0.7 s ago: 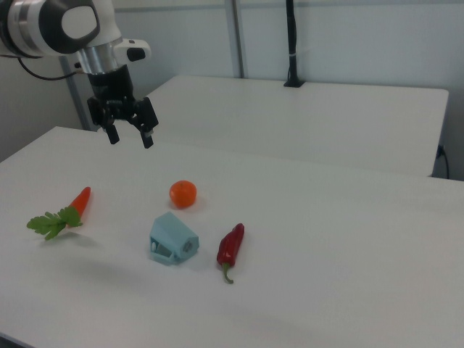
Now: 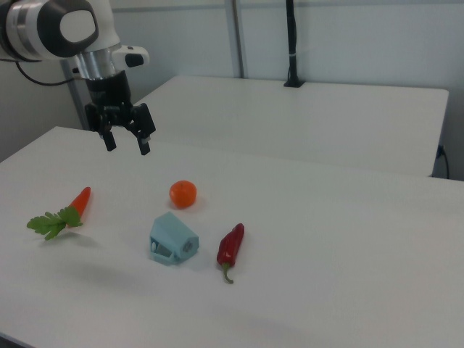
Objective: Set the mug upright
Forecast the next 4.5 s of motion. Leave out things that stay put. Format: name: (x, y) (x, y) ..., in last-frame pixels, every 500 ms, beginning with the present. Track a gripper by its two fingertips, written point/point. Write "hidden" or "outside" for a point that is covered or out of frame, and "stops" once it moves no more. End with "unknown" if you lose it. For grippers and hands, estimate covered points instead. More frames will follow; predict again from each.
light blue mug: (173, 239) (173, 239) (173, 239) (173, 239) (167, 230) (157, 217) (147, 204) (142, 203) (140, 209) (139, 215)
black robot gripper: (111, 150)/(145, 154) (121, 177)/(150, 175) (131, 205)/(154, 197) (149, 222)/(166, 216) (155, 222)/(167, 218) (153, 212)/(162, 208) (151, 201)/(156, 199) (147, 200)/(158, 198) (142, 203)/(165, 201) (138, 207)/(170, 203)

